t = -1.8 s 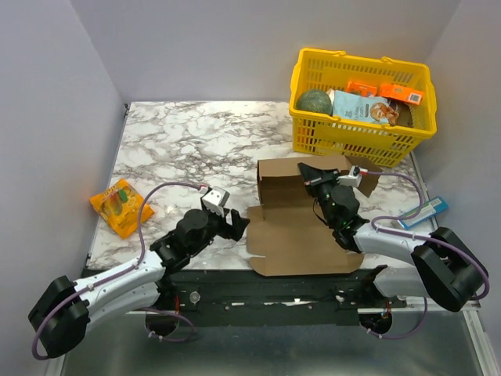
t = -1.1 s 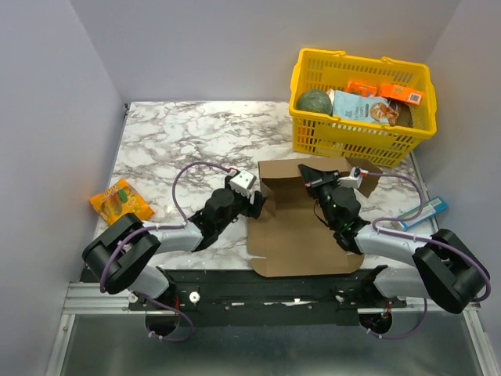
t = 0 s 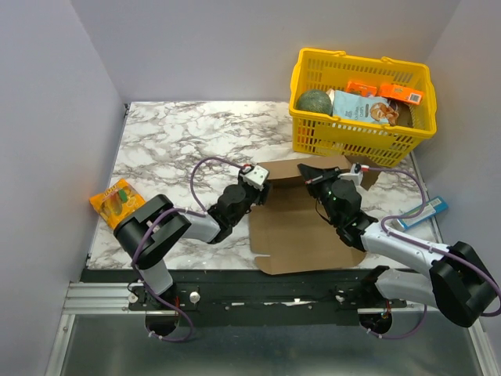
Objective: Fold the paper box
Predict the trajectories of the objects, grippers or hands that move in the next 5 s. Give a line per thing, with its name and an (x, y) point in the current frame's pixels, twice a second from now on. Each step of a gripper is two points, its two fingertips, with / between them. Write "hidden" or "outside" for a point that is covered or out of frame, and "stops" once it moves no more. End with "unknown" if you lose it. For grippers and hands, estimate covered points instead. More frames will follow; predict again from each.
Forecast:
brown cardboard box: (305, 214) (299, 217) (292, 217) (267, 219) (259, 228) (259, 226) (259, 225) (260, 225) (261, 225) (262, 227) (263, 229)
robot's left gripper: (256, 173)/(269, 180) (255, 172)/(259, 173) (257, 171)/(259, 172) (231, 168)/(232, 169) (226, 175)/(227, 176) (226, 173)/(226, 173) (225, 171)/(225, 171) (227, 167)/(228, 168) (230, 169)/(230, 169) (232, 174)/(232, 174) (232, 174)/(233, 175)
robot's right gripper: (299, 166)/(299, 166) (300, 167)/(300, 167) (303, 168)/(303, 168) (312, 167)/(325, 175) (322, 189)/(346, 192) (322, 199)/(344, 199) (329, 198)/(329, 198) (328, 201)/(328, 201) (323, 203)/(323, 203) (317, 202)/(317, 202) (315, 202)/(317, 202)

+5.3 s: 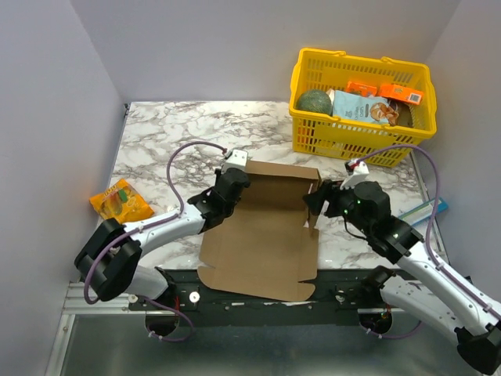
brown cardboard box: (264, 230) (255, 233) (253, 233) (252, 233) (254, 232) (255, 231) (259, 231) (264, 231) (261, 232) (257, 231) (251, 233)
robot's left gripper: (230, 181)/(230, 181) (213, 184)/(213, 184) (212, 185)/(212, 185) (212, 185)/(212, 185) (210, 187)/(210, 187) (209, 187)/(209, 187) (210, 188)/(210, 188) (215, 191)/(216, 191) (214, 188)/(214, 188) (211, 185)/(212, 186) (209, 182)/(210, 182)
robot's right gripper: (305, 195)/(323, 194) (339, 163)/(359, 164) (307, 206)/(319, 202) (291, 204)/(306, 195) (286, 192)/(300, 183) (280, 187)/(291, 179) (285, 178)/(292, 175) (290, 173)/(295, 172) (293, 174)/(295, 174) (296, 176)/(296, 176) (290, 179)/(303, 177)

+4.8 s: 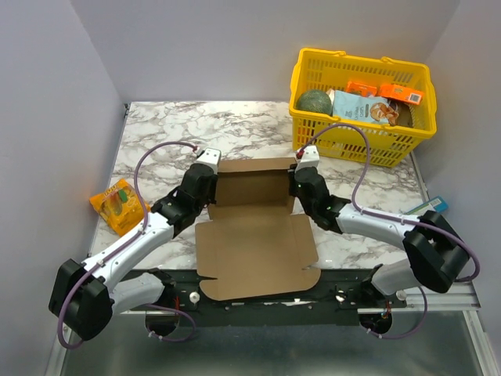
brown cardboard box: (255, 230) (244, 237) (249, 237) (253, 237) (249, 238) (243, 244) (236, 251) (231, 253) (245, 216) (253, 185) (249, 187)
robot's left gripper: (209, 184)/(209, 184) (209, 183)/(209, 183) (209, 185)/(209, 185) (211, 186)/(211, 186) (213, 186)/(213, 186) (224, 187)/(224, 187) (227, 196)/(227, 196) (224, 192)/(233, 198) (203, 124)/(230, 135) (172, 134)/(202, 138) (185, 147)/(211, 151)
robot's right gripper: (291, 175)/(296, 174) (287, 193)/(304, 189) (285, 204)/(302, 202) (294, 199)/(295, 199) (293, 199)/(308, 199) (302, 198)/(323, 192) (269, 196)/(287, 184) (273, 200)/(274, 199) (286, 202)/(286, 202) (285, 190)/(286, 190) (279, 182)/(297, 187)

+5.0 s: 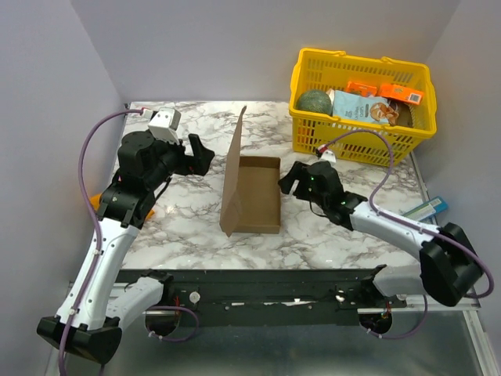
slim blue carton: (423, 212) (423, 212) (422, 213) (420, 215) hidden hidden hidden (276, 190) (259, 189) (251, 198) (251, 199)
robot's left gripper: (186, 147)/(212, 151) (203, 139)/(227, 147) (220, 140)/(243, 152) (215, 138)/(239, 152) (212, 138)/(237, 152) (201, 138)/(228, 150) (191, 136)/(219, 144) (182, 140)/(211, 146) (183, 140)/(211, 146) (174, 147)/(200, 147) (197, 173)/(216, 173)
robot's right gripper: (280, 181)/(298, 186) (325, 188)/(346, 200) (396, 197)/(409, 221) (411, 210)/(424, 233) (407, 211)/(420, 231) (410, 203)/(414, 208) (341, 199)/(345, 201) (290, 207)/(294, 208) (257, 190)/(273, 195) (271, 188)/(290, 192) (293, 205)/(310, 207)

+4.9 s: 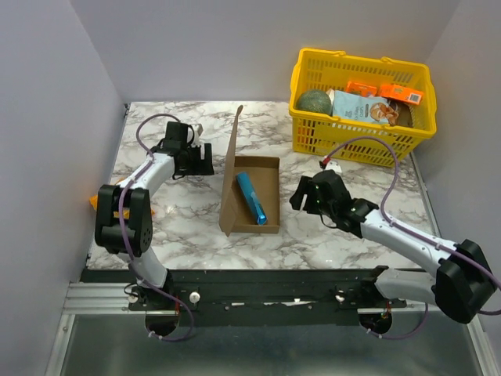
brown cardboard box: (249, 187) (253, 190) (253, 191) (253, 190) (253, 190) (252, 186) (252, 182) (251, 177) (243, 167) (247, 166) (252, 171)
slim blue carton: (251, 198) (251, 200) (251, 199) (251, 199) (251, 199) (252, 199) (252, 198) (250, 195) (238, 188) (245, 193) (250, 200)
robot's left gripper: (193, 171)/(212, 171) (217, 169)/(234, 172) (168, 136)/(192, 136) (173, 173)/(197, 177) (193, 183)/(213, 199) (211, 183)/(229, 197) (205, 180)/(207, 181) (203, 170)/(203, 170) (192, 152)/(192, 152) (185, 143)/(209, 158) (178, 149)/(204, 159)
robot's right gripper: (291, 199)/(309, 202) (262, 231)/(280, 228) (280, 207)/(299, 205) (298, 161)/(318, 155) (298, 156)/(316, 148) (298, 158)/(317, 151) (299, 158)/(318, 150) (296, 161)/(314, 154) (285, 173)/(304, 167) (282, 183)/(290, 181) (299, 207)/(300, 207)

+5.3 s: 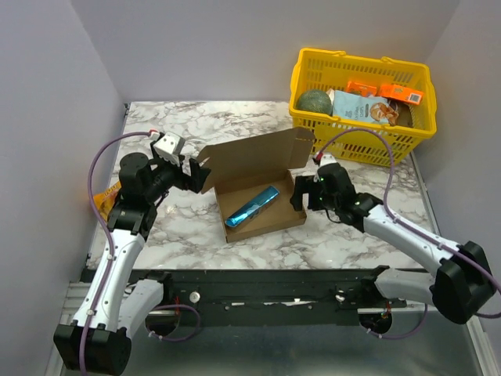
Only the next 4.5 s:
brown cardboard box: (257, 183) (255, 179) (255, 179) (254, 178) (256, 178) (258, 180) (261, 187) (264, 195) (266, 199) (266, 199)
robot's left gripper: (186, 156)/(209, 167) (186, 168)/(209, 179) (191, 173)/(207, 180) (200, 175)/(202, 176) (208, 173)/(208, 173) (213, 170)/(213, 170) (219, 175)/(219, 175) (223, 191)/(223, 191) (218, 211)/(218, 211) (217, 208)/(222, 209)
robot's right gripper: (292, 199)/(315, 197) (307, 159)/(329, 153) (299, 155)/(318, 144) (294, 153)/(304, 144) (292, 154)/(292, 154) (295, 164)/(295, 164) (298, 170)/(298, 170) (297, 193)/(297, 193) (298, 205)/(315, 201) (310, 199)/(330, 194)

